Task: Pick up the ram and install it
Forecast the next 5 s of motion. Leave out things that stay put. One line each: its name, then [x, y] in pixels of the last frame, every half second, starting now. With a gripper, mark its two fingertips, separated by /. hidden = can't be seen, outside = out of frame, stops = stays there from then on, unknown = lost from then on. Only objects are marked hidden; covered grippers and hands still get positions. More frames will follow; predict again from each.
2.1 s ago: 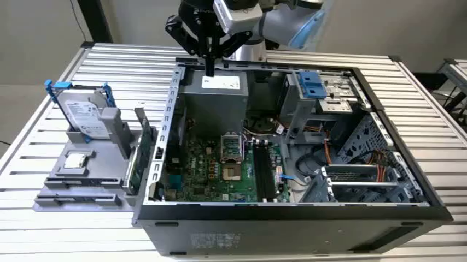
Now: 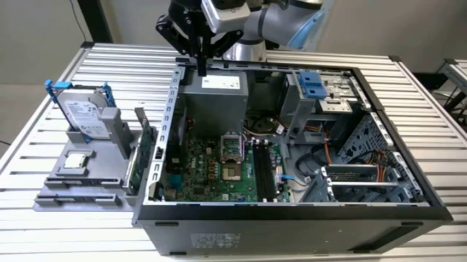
gripper: [203, 74]/[203, 74] [198, 74]/[198, 74] [194, 74]/[194, 74] [190, 73]/[190, 73] [185, 73]/[185, 73] [181, 73]/[181, 73] [176, 73]/[176, 73] [171, 73]/[171, 73] [165, 73]/[165, 73] [160, 73]/[160, 73] [155, 72]/[155, 72]

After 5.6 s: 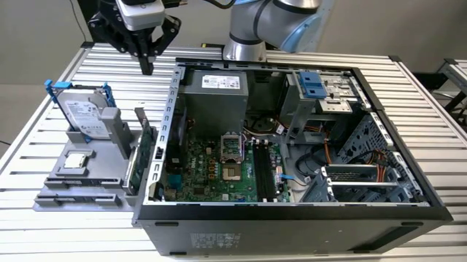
gripper: [149, 72]/[149, 72] [144, 72]/[144, 72] [139, 72]/[139, 72] [135, 72]/[135, 72] [130, 72]/[130, 72] [125, 72]/[125, 72] [120, 71]/[120, 71] [115, 71]/[115, 71] [111, 71]/[111, 71] [107, 71]/[107, 71] [103, 71]/[103, 71]

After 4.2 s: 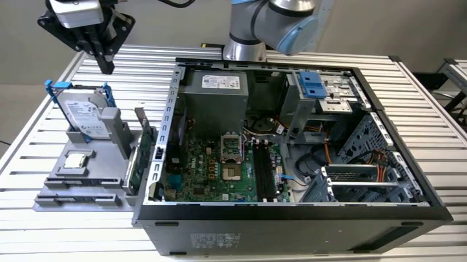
gripper: [109, 71]/[109, 71] [105, 71]/[105, 71] [101, 71]/[101, 71] [97, 71]/[97, 71] [93, 71]/[93, 71] [88, 71]/[88, 71] [83, 70]/[83, 70] [78, 70]/[78, 70] [72, 70]/[72, 70] [65, 70]/[65, 70] [63, 70]/[63, 70]

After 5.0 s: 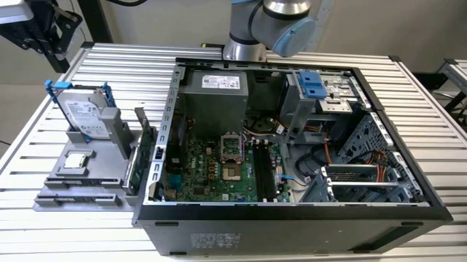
gripper: [63, 70]/[63, 70] [63, 70]/[63, 70] [61, 72]/[61, 72] [60, 74]/[60, 74] [58, 77]/[58, 77] [56, 79]/[56, 79] [54, 82]/[54, 82] [52, 85]/[52, 85] [50, 88]/[50, 88] [48, 91]/[48, 91] [46, 94]/[46, 94]

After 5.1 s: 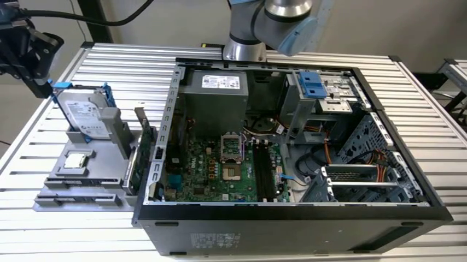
gripper: [45, 95]/[45, 95] [43, 98]/[43, 98] [39, 104]/[39, 104] [35, 109]/[35, 109] [31, 115]/[31, 115] [28, 120]/[28, 120] stops

